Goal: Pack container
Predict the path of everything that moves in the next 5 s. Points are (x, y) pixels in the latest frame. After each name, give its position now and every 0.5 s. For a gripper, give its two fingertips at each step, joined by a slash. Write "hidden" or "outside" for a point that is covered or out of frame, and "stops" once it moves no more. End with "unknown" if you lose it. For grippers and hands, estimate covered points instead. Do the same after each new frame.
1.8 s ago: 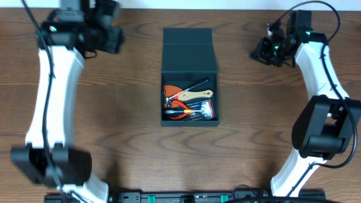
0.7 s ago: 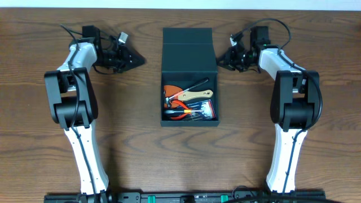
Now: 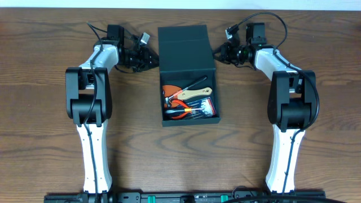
dark teal box with hinged lid: (188, 76) (187, 76) (188, 68) (189, 71) (190, 83) (190, 96) stops
robot's left gripper: (162, 62)/(162, 62) (159, 54)/(160, 54) (163, 47)/(163, 47) (164, 26)/(164, 26) (156, 70)/(156, 70) (165, 90)/(166, 90) (165, 103)/(165, 103) (165, 103)/(165, 104) (136, 61)/(139, 62) (43, 119)/(63, 119) (27, 162)/(76, 162)
robot's right gripper: (210, 54)/(210, 54) (209, 54)/(209, 54) (206, 54)/(206, 54) (216, 32)/(216, 32) (231, 55)/(231, 55) (243, 59)/(243, 59) (220, 100)/(220, 100) (216, 105)/(216, 105) (249, 49)/(249, 49) (332, 88)/(332, 88) (323, 161)/outside

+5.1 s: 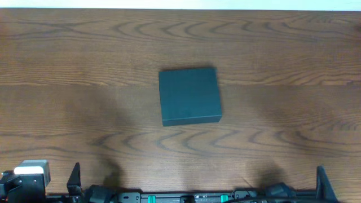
robot's left gripper: (28, 163)/(77, 163) (28, 164)/(77, 165) (28, 164)/(77, 165) (28, 164)/(77, 165) (28, 164)/(77, 165) (29, 164)/(77, 165) (29, 164)/(77, 165) (29, 164)/(77, 165) (28, 164)/(77, 164) (43, 120)/(85, 113) (70, 122)/(103, 116)
robot's right gripper: (319, 163)/outside (301, 178)/(347, 169) (296, 191)/(339, 182) (310, 153)/outside (267, 119)/(303, 116) (253, 124)/(284, 120) (251, 121)/(281, 118) stops

